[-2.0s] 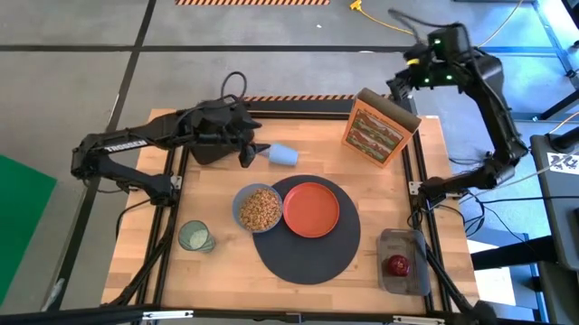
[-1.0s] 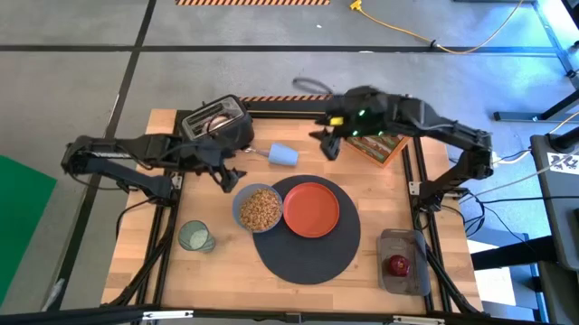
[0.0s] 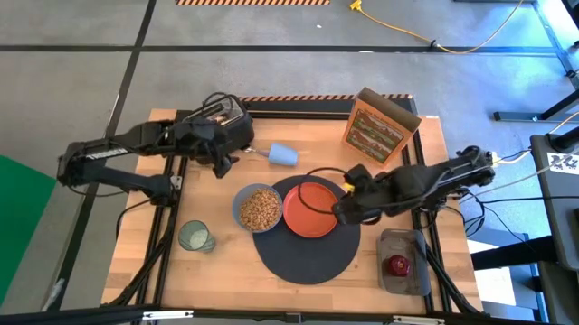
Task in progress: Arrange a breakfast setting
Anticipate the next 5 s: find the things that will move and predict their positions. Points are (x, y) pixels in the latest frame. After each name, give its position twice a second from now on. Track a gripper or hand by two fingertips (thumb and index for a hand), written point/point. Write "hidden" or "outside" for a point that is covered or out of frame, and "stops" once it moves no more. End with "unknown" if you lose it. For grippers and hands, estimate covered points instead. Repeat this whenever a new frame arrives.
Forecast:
robot's left gripper: (229, 142)/(239, 159) (218, 119)/(232, 128) (216, 116)/(227, 125) (201, 94)/(212, 104) (187, 104)/(194, 114) (238, 114)/(244, 125) (231, 107)/(237, 121) (215, 112)/(221, 122) (211, 118)/(216, 126) stops
robot's right gripper: (341, 200)/(352, 193) (319, 212)/(326, 205) (319, 189)/(324, 181) (295, 163)/(297, 157) (294, 143)/(291, 136) (319, 145)/(321, 137) (315, 154)/(315, 148) stops

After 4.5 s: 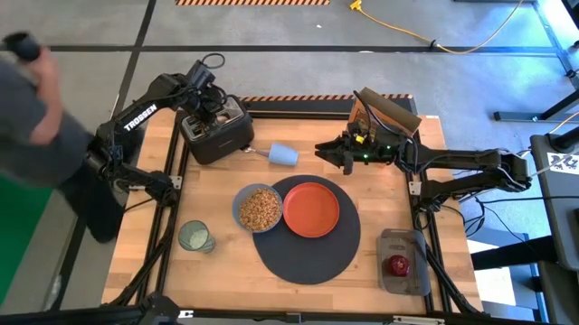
bagel half: (216, 123) (216, 122) (218, 112) (248, 113) (276, 129) (294, 144) (296, 148) (310, 186) (309, 201) stops
human hand: (25, 60)/(36, 45) outside outside outside outside outside outside outside outside outside (420, 7)/(426, 9)
robot's left gripper: (212, 118)/(215, 122) (213, 119)/(214, 122) (210, 107)/(212, 109) (237, 99)/(238, 101) (277, 124)/(278, 126) (285, 135)/(286, 137) (285, 135)/(285, 138) (276, 137)/(278, 144) (276, 149)/(278, 157) (275, 149)/(277, 157) (266, 145)/(269, 153)
robot's right gripper: (315, 151)/(315, 146) (315, 151)/(315, 146) (314, 150)/(316, 144) (315, 140)/(317, 135) (313, 141)/(315, 134) (302, 142)/(303, 136) (302, 141)/(302, 141) (313, 184)/(314, 183) (311, 198)/(312, 197) (306, 191)/(312, 188) (311, 182)/(319, 176)

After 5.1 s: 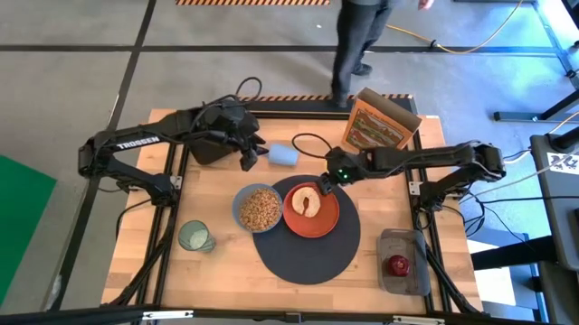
red apple: (397, 265) (397, 265) (397, 265) hidden hidden hidden hidden (334, 207) (327, 211) stops
human hand: (420, 7)/(426, 9) outside (467, 8)/(475, 10) outside outside outside outside outside outside outside outside
robot's left gripper: (266, 143)/(268, 151) (275, 142)/(276, 151) (286, 150)/(286, 159) (286, 150)/(286, 159) (287, 153)/(287, 162) (287, 151)/(287, 160) (287, 150)/(287, 159) (283, 148)/(285, 157) (271, 144)/(274, 153) stops
robot's right gripper: (318, 181)/(326, 176) (367, 224)/(376, 216) (393, 262)/(404, 250) (402, 277)/(409, 268) (401, 271)/(406, 265) (402, 268)/(402, 267) (400, 258)/(400, 258) (340, 208)/(340, 208) (332, 212)/(332, 212) (326, 215)/(331, 210) (321, 202)/(330, 194)

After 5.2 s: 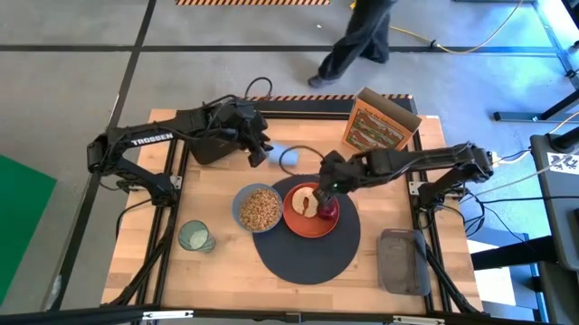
human hand: outside outside outside (217, 45)/(227, 52) (133, 14)/(138, 21) (118, 48)/(122, 55) (124, 101)/(125, 108) (78, 172)/(75, 181) outside outside outside
robot's left gripper: (270, 140)/(273, 148) (270, 143)/(274, 149) (273, 143)/(278, 146) (272, 146)/(277, 150) (276, 153)/(282, 158) (285, 157)/(289, 160) (289, 158)/(289, 158) (277, 152)/(277, 152) (272, 132)/(271, 133) (273, 138)/(272, 138) (275, 138)/(272, 139)
robot's right gripper: (320, 187)/(330, 180) (320, 176)/(330, 169) (339, 164)/(349, 158) (338, 162)/(348, 157) (338, 163)/(347, 157) (338, 163)/(348, 157) (345, 156)/(354, 150) (345, 153)/(354, 147) (342, 148)/(351, 142) stops

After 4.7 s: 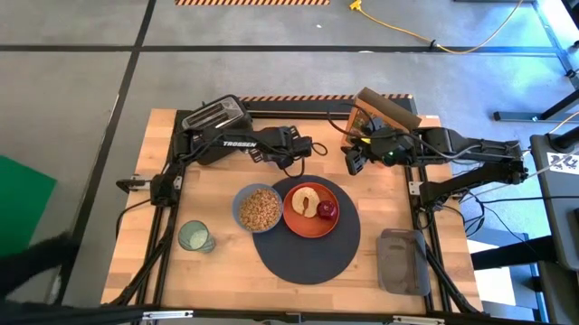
fork with purple handle: (260, 154) (260, 154) (260, 154) (260, 154) (260, 154) (260, 154) (259, 156) (255, 158) (248, 159) (247, 152) (247, 143)
robot's left gripper: (274, 138)/(272, 139) (276, 138)/(272, 140) (283, 136)/(276, 141) (272, 144)/(267, 154) (263, 150)/(260, 160) (266, 155)/(263, 164) (266, 158)/(264, 164) (265, 161)/(264, 165) (257, 161)/(256, 164) (261, 156)/(261, 159) (252, 136)/(252, 139)

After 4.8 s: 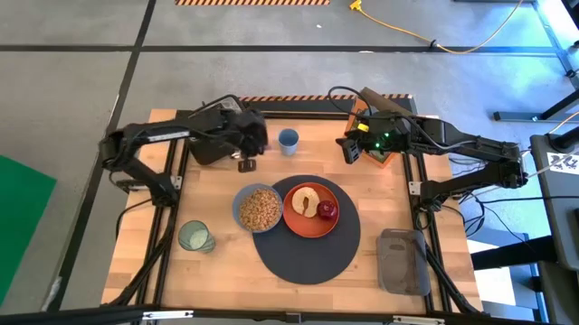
fork with purple handle: (246, 147) (247, 138) (257, 133) (276, 138) (284, 142) (283, 142) (288, 151) (295, 157) (299, 160) (302, 164) (304, 169)
robot's left gripper: (259, 148)/(259, 152) (236, 120)/(238, 124) (268, 125)/(268, 129) (279, 130)/(278, 135) (286, 132)/(285, 137) (287, 127)/(286, 133) (279, 117)/(279, 129) (284, 138)/(281, 154) (295, 146)/(293, 160) (297, 148)/(294, 160) (298, 161)/(295, 173)
robot's right gripper: (336, 140)/(344, 134) (327, 143)/(335, 138) (305, 145)/(309, 139) (281, 148)/(280, 140) (279, 152)/(278, 145) (279, 149)/(279, 148) (283, 157)/(283, 157) (292, 167)/(292, 167) (298, 169)/(298, 168) (301, 172)/(301, 172) (303, 178)/(303, 177)

